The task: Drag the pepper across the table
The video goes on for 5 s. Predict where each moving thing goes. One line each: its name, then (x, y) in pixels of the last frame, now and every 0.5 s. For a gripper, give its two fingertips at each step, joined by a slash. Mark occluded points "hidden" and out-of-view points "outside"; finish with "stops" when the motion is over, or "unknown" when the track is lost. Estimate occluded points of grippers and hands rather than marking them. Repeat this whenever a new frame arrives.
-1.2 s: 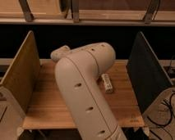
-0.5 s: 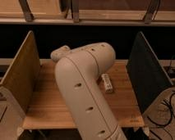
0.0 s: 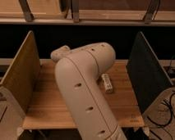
robot's right gripper: (66, 90)/(75, 78) (66, 90)/(75, 79) (66, 90)/(75, 78) (72, 86)/(84, 74) (74, 94)/(91, 87) (74, 94)/(91, 89) (76, 89)/(93, 88) (75, 90)/(91, 87) (73, 93)/(89, 88) (75, 94)/(91, 91) (76, 94)/(91, 91)

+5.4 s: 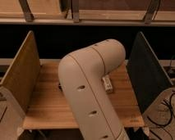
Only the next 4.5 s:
robot's right gripper: (80, 93)/(87, 92) (81, 93)/(82, 92) (82, 95)/(83, 95) (88, 97)/(89, 97) (94, 97)/(95, 97) (95, 98)/(96, 97) (97, 102)/(98, 102) (104, 105)/(105, 105) (113, 109)/(114, 109) (118, 112)/(120, 112)

